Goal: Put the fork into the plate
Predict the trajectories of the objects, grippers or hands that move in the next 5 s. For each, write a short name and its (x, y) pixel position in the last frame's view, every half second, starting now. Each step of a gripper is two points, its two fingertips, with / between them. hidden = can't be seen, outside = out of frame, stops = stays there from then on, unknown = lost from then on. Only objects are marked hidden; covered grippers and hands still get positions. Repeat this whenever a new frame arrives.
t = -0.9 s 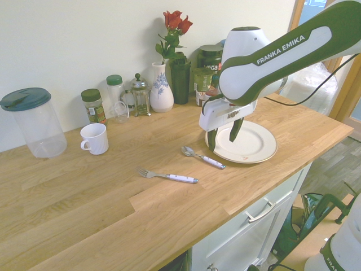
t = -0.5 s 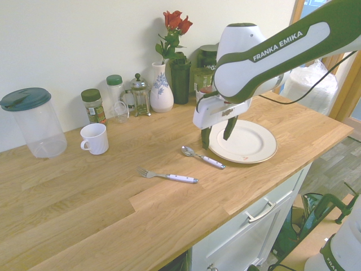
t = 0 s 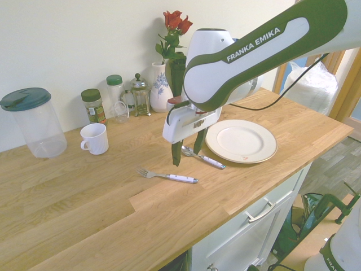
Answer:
fork with white handle: (168, 176) (168, 176) (168, 176) (168, 178) (168, 180) (167, 174) (178, 141) (210, 125) (230, 137) (234, 142) (234, 144)
robot gripper: (177, 165)/(196, 153) (176, 184)/(191, 168) (176, 190)/(187, 174) (179, 189)/(186, 177) (182, 188)/(186, 181) (182, 181)/(185, 176) (192, 148)/(195, 144) (223, 132)/(226, 129) (243, 145)/(246, 141) (247, 150)/(250, 146) (247, 151)/(250, 148)

